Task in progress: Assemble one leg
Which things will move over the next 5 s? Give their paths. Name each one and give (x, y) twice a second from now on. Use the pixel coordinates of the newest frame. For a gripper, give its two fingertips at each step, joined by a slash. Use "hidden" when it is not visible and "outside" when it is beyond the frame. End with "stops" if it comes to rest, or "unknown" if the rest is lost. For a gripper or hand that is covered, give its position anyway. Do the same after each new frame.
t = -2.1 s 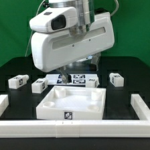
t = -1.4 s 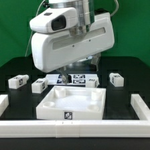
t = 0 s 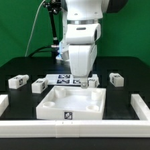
white square tabletop: (72, 103) (72, 103) (72, 103) (72, 103) (71, 105) (71, 105) (75, 106) (88, 107) (97, 108) (108, 109) (108, 109)
gripper: (85, 86)/(88, 78) (83, 87)/(87, 79) (81, 97)/(84, 89) (80, 100)/(84, 92) (82, 96)/(83, 95) (82, 96)/(82, 95) (81, 96)/(81, 96) (87, 98)/(87, 97) (97, 98)/(96, 98) (106, 100)/(106, 99) (107, 103)/(105, 97)

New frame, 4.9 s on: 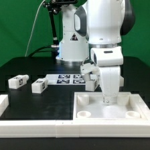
gripper: (107, 102)/(105, 97) (108, 104)/(104, 95) (106, 97)/(104, 89) (104, 88)/(104, 81) (99, 86)/(110, 80) (110, 83)/(128, 79) (110, 83)/(128, 80) (114, 80)/(131, 77) (112, 79)/(129, 76) (111, 82)/(127, 78) (115, 81)/(123, 79)

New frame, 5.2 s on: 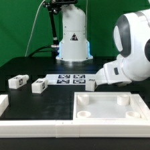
white table leg with tags: (119, 79) (119, 77) (121, 72) (120, 70) (121, 71) (121, 71) (120, 71) (131, 75) (138, 76) (138, 79) (136, 87)
gripper: (115, 81)/(123, 79) (116, 79)/(123, 77) (118, 71)/(126, 70) (116, 72)/(124, 70) (115, 72)/(124, 70) (116, 70)/(126, 69) (116, 70)/(125, 69) (121, 72)/(132, 71) (134, 74)/(146, 72) (134, 74)/(146, 72) (132, 82)/(144, 80)

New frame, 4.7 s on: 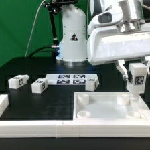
white table leg with tags: (136, 81) (136, 91) (136, 97) (135, 100) stops
gripper: (131, 77)/(143, 76) (131, 87)/(143, 85) (129, 96)/(141, 95) (129, 98)/(141, 96) (122, 99)/(147, 95) (123, 92)/(149, 89) (125, 89)/outside (121, 88)/(146, 82) (122, 90)/(148, 84) (123, 93)/(149, 87) (127, 92)/(140, 89)

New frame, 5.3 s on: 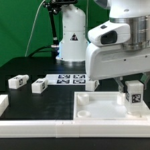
white table leg with tags: (134, 99) (132, 99) (132, 99) (133, 99) (133, 99) (133, 99) (134, 98) (132, 98) (130, 98) (132, 98) (133, 98)
gripper: (126, 92)/(139, 89) (127, 91)/(140, 92) (133, 91)/(144, 93) (127, 91)/outside (123, 99)/outside (125, 100)/(148, 92) (129, 99)/(139, 95) (127, 99)/(139, 96) (124, 97)/(136, 98) (129, 96)/(138, 98) (127, 95)/(141, 99)

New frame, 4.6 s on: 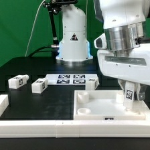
gripper: (130, 96)/(138, 98) (125, 95)/(145, 99) (123, 95)/outside (122, 98)/(148, 94) (128, 98)/(139, 95) (128, 97)/(140, 95) (126, 97)/(139, 97) (129, 96)/(138, 99) (129, 94)/(143, 99) (124, 95)/outside (122, 99)/outside

